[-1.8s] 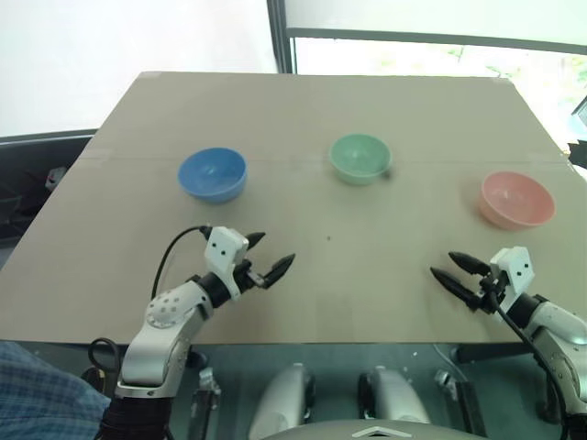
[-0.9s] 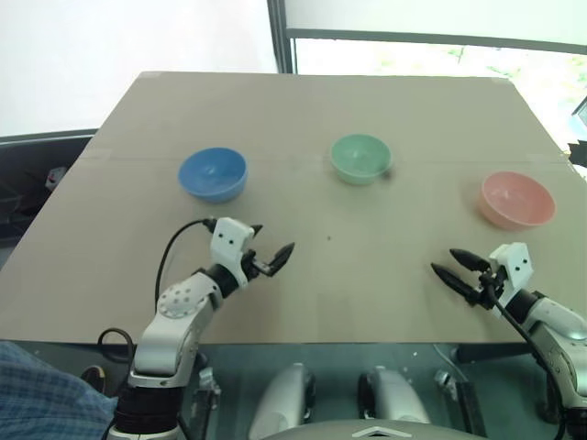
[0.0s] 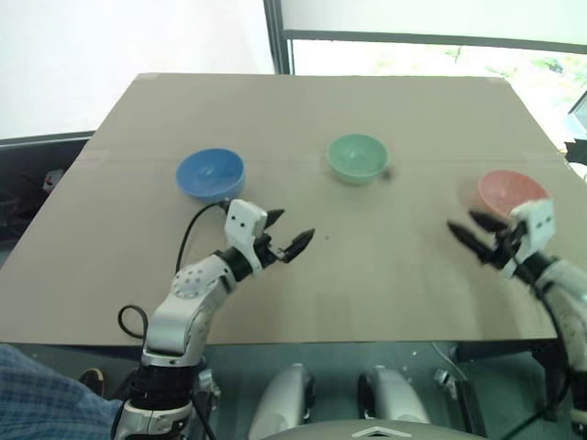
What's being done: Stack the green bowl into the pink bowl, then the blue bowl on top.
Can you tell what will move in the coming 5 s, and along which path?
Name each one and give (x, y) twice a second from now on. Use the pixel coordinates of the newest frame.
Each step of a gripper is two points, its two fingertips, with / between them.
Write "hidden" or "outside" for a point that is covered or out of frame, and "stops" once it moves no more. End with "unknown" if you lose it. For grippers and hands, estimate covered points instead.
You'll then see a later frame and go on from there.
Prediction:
pink bowl: (516, 200) (516, 200) (516, 200) (516, 200) (519, 198) (514, 198) (509, 197) (434, 208) (359, 225) (354, 232) (352, 234)
left gripper: (285, 210)/(315, 229) (309, 202)/(335, 229) (317, 205)/(336, 228) (327, 214)/(332, 220) (327, 216)/(328, 219) (321, 210)/(333, 228) (315, 204)/(338, 236) (308, 204)/(333, 235) (302, 203)/(327, 233) (302, 202)/(327, 233) (300, 196)/(327, 225)
right gripper: (469, 211)/(447, 222) (531, 192)/(504, 206) (514, 205)/(491, 219) (502, 215)/(482, 225) (494, 212)/(485, 216) (490, 212)/(481, 217) (485, 212)/(476, 217) (422, 226)/(409, 235) (356, 244)/(341, 258) (351, 242)/(343, 271) (372, 193)/(358, 232)

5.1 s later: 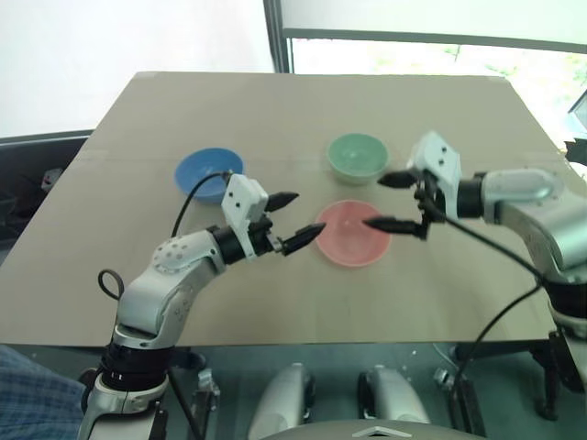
green bowl: (360, 159) (354, 159) (358, 156) (361, 157) (353, 183) (345, 236) (348, 238) (351, 238) stops
left gripper: (299, 194)/(327, 224) (265, 176)/(298, 199) (244, 170)/(281, 192) (241, 169)/(279, 192) (256, 167)/(290, 192) (274, 166)/(303, 193) (270, 164)/(301, 189) (250, 167)/(282, 186) (228, 176)/(256, 192) (223, 181)/(239, 192) (230, 179)/(239, 183)
right gripper: (377, 181)/(362, 221) (362, 168)/(348, 193) (350, 175)/(343, 186) (347, 174)/(342, 181) (343, 203)/(339, 215) (333, 233)/(335, 261) (393, 167)/(378, 202) (451, 137)/(431, 174) (476, 138)/(457, 172) (478, 145)/(457, 179) (484, 139)/(462, 174)

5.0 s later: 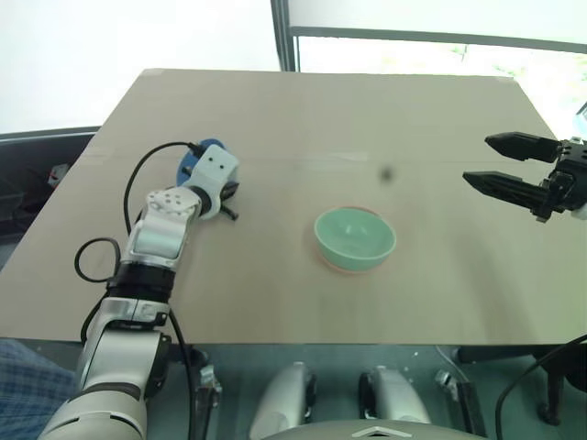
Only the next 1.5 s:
blue bowl: (205, 170) (293, 156) (332, 198) (354, 225)
left gripper: (230, 179)/(239, 183) (308, 172)/(316, 178) (341, 204)/(339, 225) (370, 218)/(359, 261)
right gripper: (484, 139)/(462, 174) (485, 150)/(468, 191) (492, 153)/(472, 193) (495, 154)/(475, 193)

